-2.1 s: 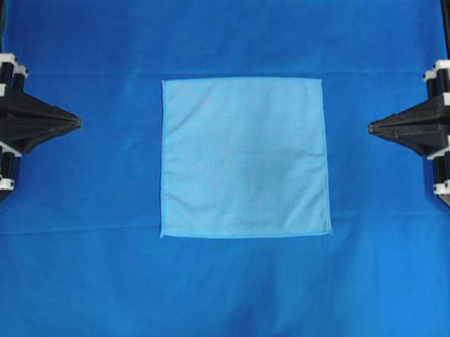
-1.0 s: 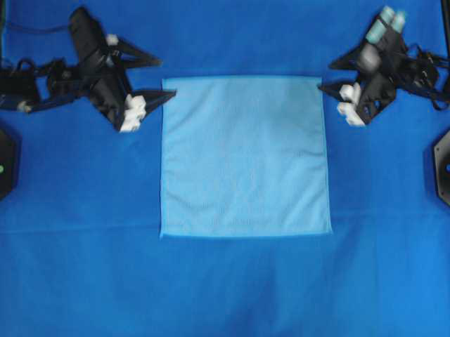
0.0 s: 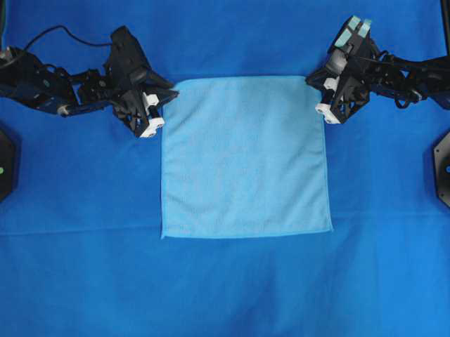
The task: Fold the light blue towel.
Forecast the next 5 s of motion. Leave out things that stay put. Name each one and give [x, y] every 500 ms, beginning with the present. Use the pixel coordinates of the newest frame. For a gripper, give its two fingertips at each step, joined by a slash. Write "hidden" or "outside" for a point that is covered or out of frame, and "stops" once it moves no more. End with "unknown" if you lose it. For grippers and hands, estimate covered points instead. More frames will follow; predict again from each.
light blue towel: [245, 157] [247, 154] [246, 151] [246, 167] [247, 183] [247, 190] [246, 190] [246, 190] [246, 190] [245, 190] [245, 183]
robot's left gripper: [174, 90]/[177, 96] [179, 81]/[180, 83] [178, 84]/[179, 87] [172, 141]/[172, 144] [174, 198]/[174, 201] [176, 212]/[176, 215] [176, 200]/[175, 216] [177, 158]/[177, 198] [178, 134]/[182, 171] [177, 148]/[179, 168] [177, 161]/[177, 164]
robot's right gripper: [311, 87]/[317, 77] [315, 79]/[322, 69] [313, 81]/[319, 70] [310, 140]/[313, 128] [316, 192]/[317, 180] [317, 212]/[318, 199] [311, 229]/[315, 190] [316, 189]/[323, 154] [316, 169]/[327, 136] [313, 169]/[323, 142] [315, 169]/[318, 158]

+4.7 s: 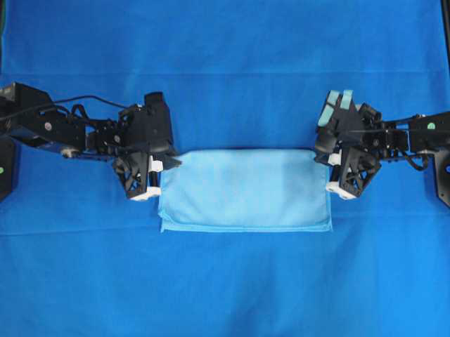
light blue towel: [245, 190] [245, 179] [244, 166] [249, 146] [260, 130] [270, 126] [303, 130] [310, 134] [289, 137] [268, 140] [253, 143]
robot's left gripper: [176, 158]/[176, 164] [175, 161]/[175, 164] [170, 145]/[170, 149] [175, 144]/[176, 148] [240, 179]/[240, 184] [265, 192]/[265, 197] [332, 201]/[332, 205] [290, 207]/[290, 210] [246, 208]/[246, 212] [241, 206]/[243, 223] [212, 196]/[215, 236]
robot's right gripper: [315, 168]/[319, 156] [314, 167]/[318, 155] [327, 150]/[330, 136] [324, 125]/[329, 112] [294, 49]/[301, 36] [263, 33]/[270, 20] [314, 39]/[321, 27] [299, 51]/[306, 39] [245, 57]/[250, 44] [243, 67]/[251, 44] [244, 72]/[259, 35]

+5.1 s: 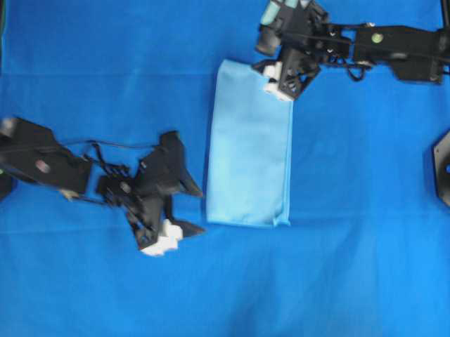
light blue towel: [250, 144] [250, 144] [250, 144] [250, 144] [250, 144] [250, 144] [250, 144] [250, 154] [250, 163] [250, 173] [249, 183]
robot's left gripper: [201, 193]/[203, 234] [181, 137]/[181, 181] [161, 109]/[164, 153] [193, 72]/[203, 113] [212, 47]/[227, 80] [215, 52]/[229, 82] [223, 73]/[224, 75] [221, 67]/[222, 70] [226, 77]/[227, 80] [216, 155]/[216, 158] [211, 204]/[211, 207]
robot's right gripper: [250, 72]/[265, 34] [299, 110]/[310, 67] [324, 144]/[329, 100] [302, 93]/[316, 54] [283, 83]/[299, 49] [283, 85]/[297, 56] [285, 79]/[290, 68] [288, 70]/[293, 58] [285, 83]/[289, 70] [286, 153]/[288, 139] [290, 200]/[291, 186]

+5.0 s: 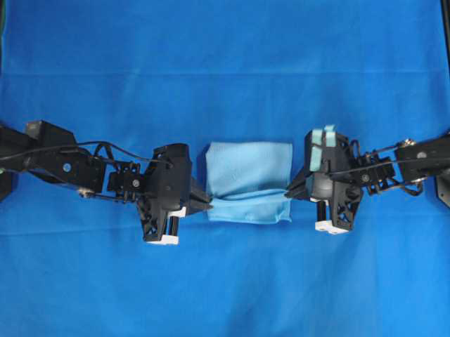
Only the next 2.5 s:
robot's left gripper: [211, 204]/[211, 207] [211, 206]/[210, 209] [214, 185]/[208, 228] [182, 168]/[176, 212] [121, 138]/[114, 185] [82, 132]/[76, 178]
robot's right gripper: [290, 200]/[291, 186] [288, 203]/[289, 189] [286, 220]/[287, 182] [316, 199]/[315, 154] [376, 171]/[375, 124] [380, 161]/[381, 118]

